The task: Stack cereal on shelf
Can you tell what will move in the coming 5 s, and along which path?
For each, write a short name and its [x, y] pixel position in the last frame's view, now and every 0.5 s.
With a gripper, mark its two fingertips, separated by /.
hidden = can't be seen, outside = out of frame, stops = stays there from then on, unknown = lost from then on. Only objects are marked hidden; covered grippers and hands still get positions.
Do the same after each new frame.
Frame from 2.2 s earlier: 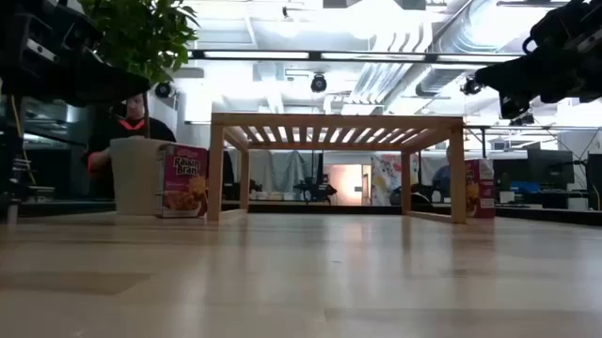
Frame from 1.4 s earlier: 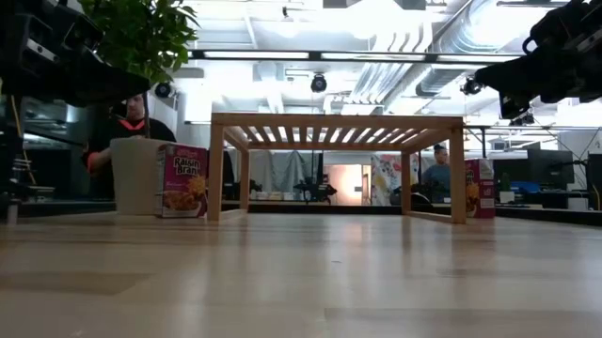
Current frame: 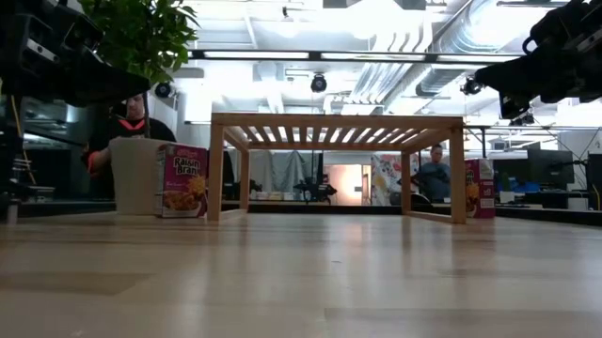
purple Raisin Bran cereal box: [182, 181] [182, 181] [182, 181] [182, 181] [182, 181] [182, 181] [182, 181] [182, 181] [182, 181] [176, 158] [183, 70]
robot's left gripper: [152, 78]/[152, 78] [152, 78]/[152, 78] [152, 78]/[152, 78] [154, 71]/[154, 71] [163, 83]/[170, 73] [178, 114]/[201, 104] [174, 132]/[195, 131] [171, 148]/[188, 145] [172, 151]/[186, 148] [164, 131]/[170, 128] [179, 23]/[183, 16]

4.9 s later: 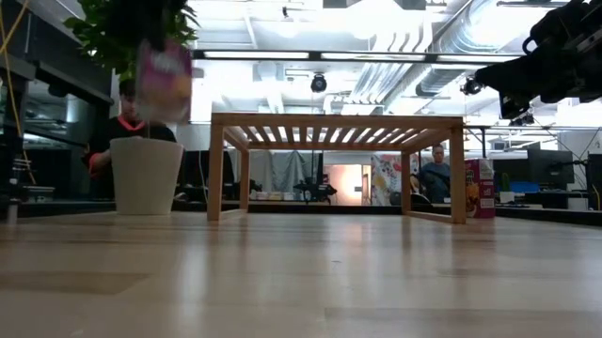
purple Raisin Bran cereal box: [164, 82] [247, 47] [266, 91] [263, 95] [258, 101] stops
robot's left gripper: [161, 46]/[165, 40] [248, 26]/[251, 24] [257, 76]/[257, 74] [254, 75]/[254, 73] [255, 82]/[255, 80] [257, 82]/[257, 80] [260, 69]/[261, 67] [268, 44]/[273, 41] outside outside outside
robot's right gripper: [473, 77]/[473, 77] [473, 77]/[473, 77] [473, 77]/[473, 77] [473, 77]/[473, 77] [473, 77]/[473, 77] [473, 77]/[473, 77] [473, 77]/[473, 77] [473, 77]/[473, 77] [473, 77]/[473, 77] [480, 12]/[480, 12] [477, 60]/[483, 65]

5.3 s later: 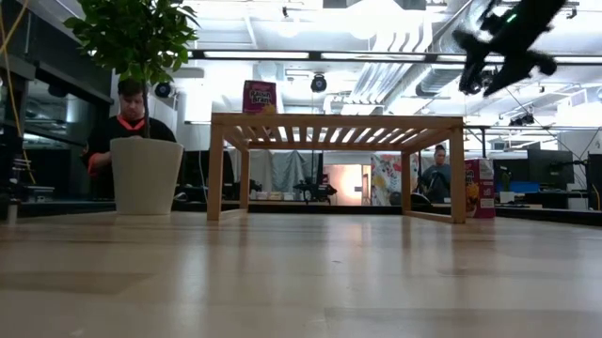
purple Raisin Bran cereal box: [475, 189] [475, 189] [475, 189] [475, 189] [476, 189] [477, 189] [476, 189] [475, 189] [445, 145] [408, 90] [371, 35]
robot's right gripper: [458, 97]/[481, 102] [464, 131]/[491, 133] [466, 142]/[495, 143] [457, 151]/[485, 153] [460, 157]/[488, 155] [466, 168]/[491, 161] [466, 162]/[490, 155] [462, 166]/[485, 159] [461, 172]/[479, 168] [461, 142]/[472, 141] [392, 23]/[399, 29]

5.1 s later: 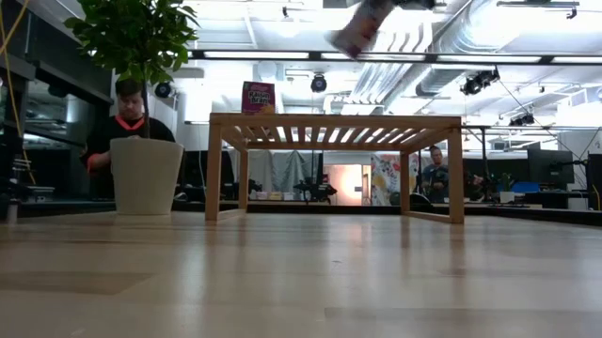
purple Raisin Bran cereal box: [363, 24] [329, 46] [295, 68] [273, 84] [269, 90] [267, 93] [267, 93] [265, 94] [260, 95] stops
robot's right gripper: [362, 2]/[368, 10] [283, 18]/[287, 24] [276, 63]/[280, 66] [278, 74]/[283, 77] [266, 68]/[275, 73] [271, 40]/[279, 48] [303, 74]/[303, 75] [290, 97]/[290, 98] [279, 98]/[279, 98] [277, 101]/[277, 101] [298, 85]/[298, 85]

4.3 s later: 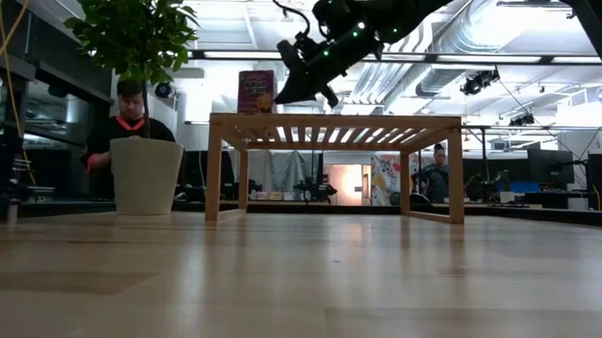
robot's right gripper: [276, 101]/[276, 101] [291, 100]/[291, 100] [289, 74]/[289, 74] [271, 103]/[271, 103] [268, 107]/[268, 107] [283, 113]/[283, 113] [336, 76]/[336, 76] [354, 15]/[354, 15] [391, 2]/[391, 2] outside [400, 7]/[400, 7]

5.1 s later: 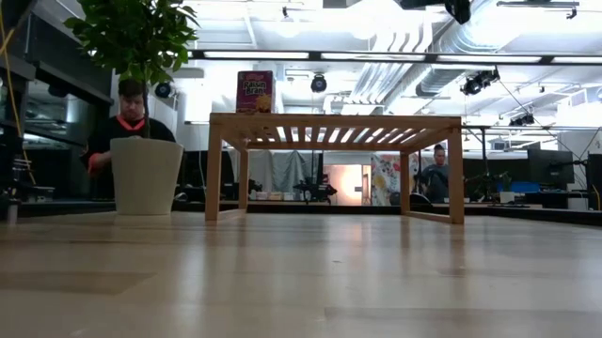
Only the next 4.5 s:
yellow Corn Pops cereal box: hidden hidden hidden [8, 70] [285, 2] [291, 49] [296, 88] [296, 90] [305, 93] [308, 95]
robot's left gripper: [20, 18]/outside [22, 83]/outside [3, 87]/outside outside outside [314, 46]/[317, 44] [301, 65]/[303, 66] [299, 67]/[302, 68] [306, 63]/[310, 65] [307, 48]/[311, 49]

